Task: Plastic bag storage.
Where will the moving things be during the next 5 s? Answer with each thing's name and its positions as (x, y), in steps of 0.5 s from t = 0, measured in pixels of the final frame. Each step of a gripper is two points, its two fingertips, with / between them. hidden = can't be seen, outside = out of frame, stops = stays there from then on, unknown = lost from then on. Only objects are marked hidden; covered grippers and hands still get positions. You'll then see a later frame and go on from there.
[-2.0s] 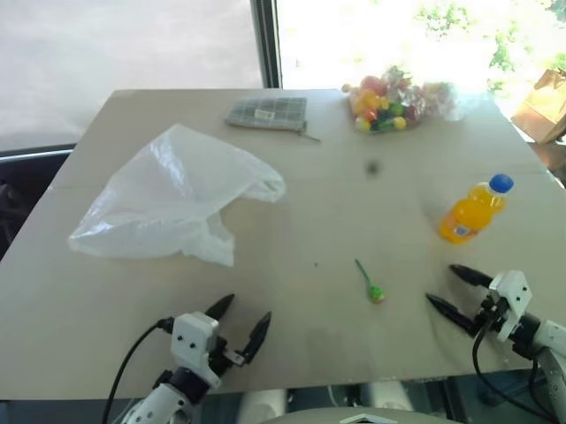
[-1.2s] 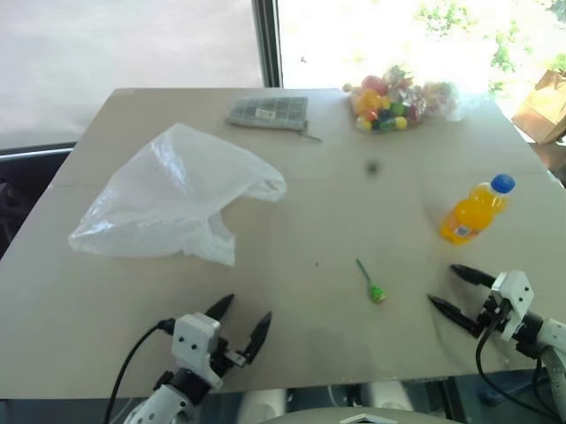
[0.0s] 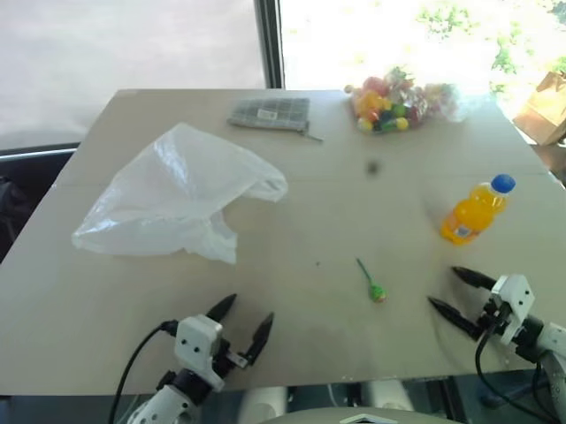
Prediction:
white plastic bag: (175, 194) (176, 192) (178, 189) (180, 186) (180, 186) (180, 186) (180, 186) (183, 186) (186, 185) (188, 184) (192, 183)
left gripper: (236, 294)/(273, 313) (228, 277)/(265, 292) (219, 256)/(254, 264) (209, 234)/(243, 237) (208, 232)/(229, 232) (203, 231)/(220, 231) (208, 224)/(236, 228) (222, 225)/(256, 228) (232, 223)/(259, 227) (235, 217)/(270, 228) (242, 209)/(281, 229)
right gripper: (428, 297)/(452, 268) (409, 294)/(429, 260) (387, 288)/(402, 248) (365, 283)/(375, 236) (360, 280)/(370, 233) (357, 281)/(368, 234) stops

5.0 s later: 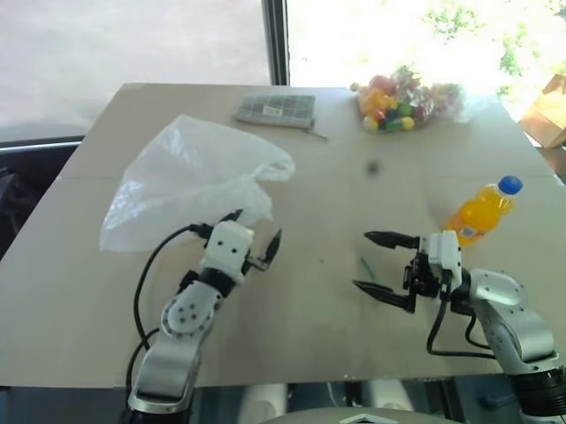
white plastic bag: (192, 183) (198, 183) (200, 183) (192, 182) (175, 180) (166, 184) (162, 186) (163, 184) (162, 184) (161, 185) (167, 181)
left gripper: (242, 209)/(281, 229) (263, 219)/(298, 244) (261, 213)/(295, 232) (112, 223)/(168, 215) (19, 221)/(96, 198) (109, 273)/(166, 266) (163, 263)/(219, 268) (173, 260)/(230, 266) (135, 249)/(197, 246) (98, 237)/(164, 226) (130, 223)/(171, 216)
right gripper: (353, 281)/(364, 234) (351, 282)/(362, 236) (352, 283)/(363, 237) (351, 284)/(363, 237) (350, 284)/(362, 237) (349, 284)/(361, 237) (350, 284)/(361, 235) (348, 282)/(356, 230) (342, 280)/(349, 228) (336, 277)/(342, 225) (345, 283)/(355, 238)

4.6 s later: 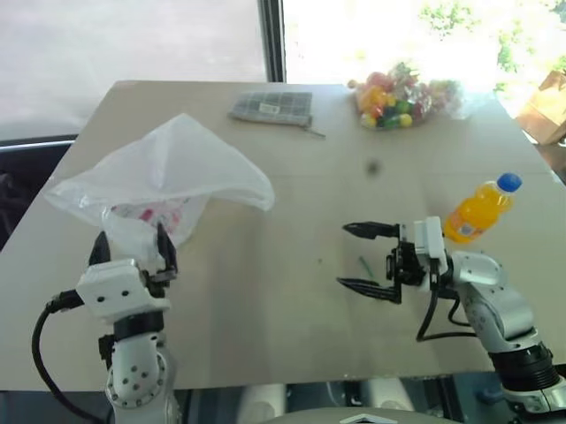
white plastic bag: (162, 184) (169, 180) (175, 177) (190, 177) (237, 185) (275, 196) (272, 194) (269, 192) (267, 188) (255, 182) (244, 176)
green lollipop: (375, 284) (375, 283) (376, 282) (376, 272) (369, 248) (355, 225) hidden hidden hidden hidden (279, 194)
left gripper: (103, 231)/(159, 223) (137, 221)/(173, 214) (171, 210)/(188, 205) (204, 207)/(209, 203) (249, 229)/(255, 226) (285, 259)/(291, 256) (283, 255)/(289, 252) (280, 251)/(287, 247) (279, 240)/(286, 236) (250, 210)/(256, 206) (221, 179)/(226, 176)
right gripper: (336, 279)/(342, 227) (347, 285)/(358, 241) (358, 290)/(374, 256) (367, 284)/(378, 267) (360, 262)/(371, 247) (347, 239)/(356, 226) (323, 222)/(333, 209) (300, 205)/(310, 191) (264, 178)/(281, 158) (344, 162)/(370, 139) (423, 146)/(458, 121)

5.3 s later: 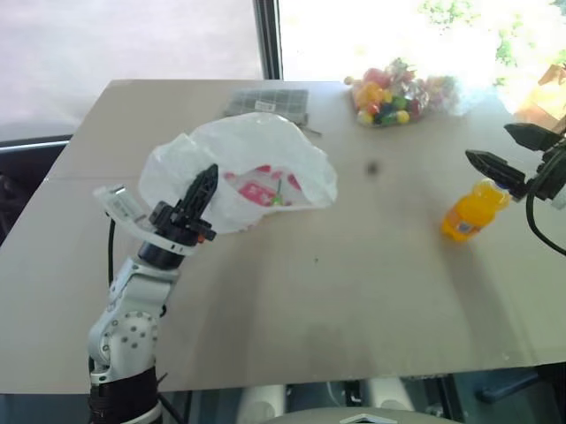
orange soda bottle: (478, 209) (478, 209) (478, 209) (478, 209) (478, 209) (481, 208) (425, 192) (291, 170) (277, 163) (259, 173) (250, 190)
left gripper: (211, 166)/(217, 163) (215, 169)/(220, 166) (216, 174)/(221, 170) (216, 176)/(222, 173) (217, 176)/(223, 173) (220, 177)/(225, 174) (223, 176)/(228, 173) (232, 176)/(237, 173) (226, 176)/(232, 173) (224, 170)/(229, 168) (222, 168)/(227, 165)
right gripper: (465, 151)/(504, 126) (470, 171)/(508, 159) (464, 170)/(503, 158) (463, 171)/(502, 159) (461, 189)/(500, 177) (466, 199)/(497, 190) (415, 185)/(439, 182) (283, 162)/(307, 157) (264, 162)/(287, 150) (241, 177)/(266, 160) (251, 193)/(279, 171)

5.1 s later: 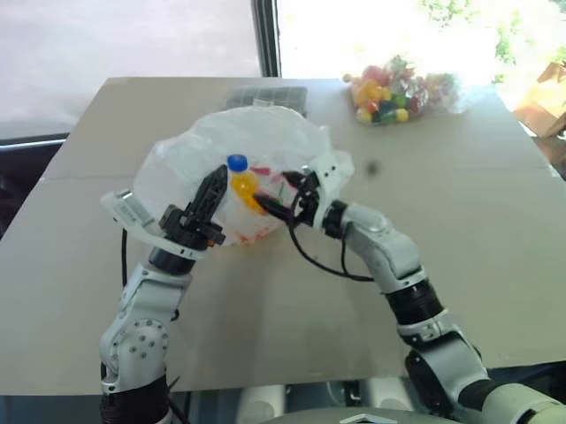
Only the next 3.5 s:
white plastic bag: (241, 173) (240, 174) (239, 175) (248, 173) (301, 119) (316, 102) (318, 116) (315, 120)
left gripper: (221, 167)/(226, 164) (223, 165)/(228, 162) (225, 163)/(230, 160) (225, 168)/(231, 165) (207, 26)/(214, 25) (195, 8)/(202, 8) (207, 64)/(215, 66) (197, 170)/(213, 178)
right gripper: (253, 196)/(281, 173) (287, 198)/(311, 168) (320, 201)/(341, 163) (328, 158)/(348, 153) (412, 8)/(420, 6) (447, 7)/(452, 10) (435, 67)/(432, 76) (429, 197)/(435, 185)

